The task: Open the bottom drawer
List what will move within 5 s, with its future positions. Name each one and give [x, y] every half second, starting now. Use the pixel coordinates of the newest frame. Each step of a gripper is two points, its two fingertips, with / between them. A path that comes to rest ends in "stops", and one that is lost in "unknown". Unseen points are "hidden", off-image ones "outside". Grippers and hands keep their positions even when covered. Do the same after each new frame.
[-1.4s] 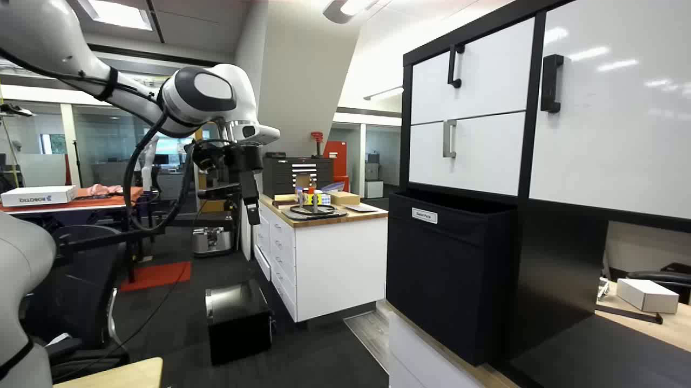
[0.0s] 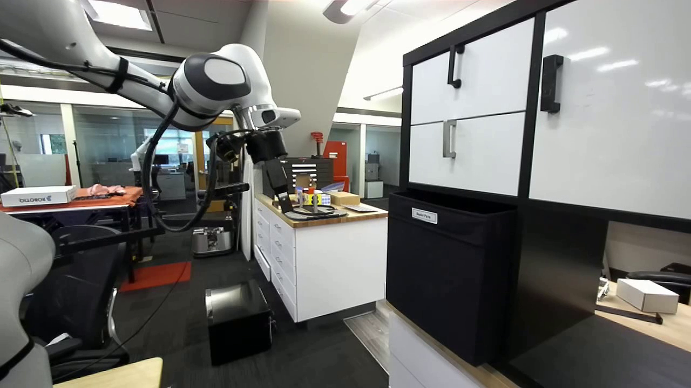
black two-finger gripper: [284, 209]/[289, 212] [312, 194]/[323, 196] [341, 179]/[356, 179] [365, 167]/[384, 166] [368, 166]/[388, 165] [376, 164]/[397, 162] [392, 156]/[415, 154] [408, 149]/[433, 146] [421, 150]/[442, 147] [433, 152]/[451, 149] [442, 153]/[457, 150]

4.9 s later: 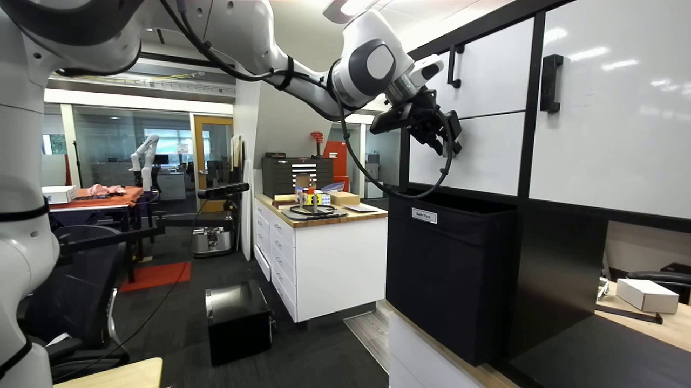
white drawer with silver handle: [464, 153] [463, 153] [461, 153] [451, 153] [442, 153] [432, 154] [424, 154] stops
black two-finger gripper: [442, 153]/[458, 150] [443, 152]/[453, 150] [442, 152]/[447, 150] [427, 150]/[432, 148] [410, 150]/[416, 147] [392, 150]/[397, 147] [378, 150]/[383, 147] [367, 170]/[373, 167] [352, 193]/[363, 194] [331, 207]/[349, 212] [311, 207]/[330, 212]

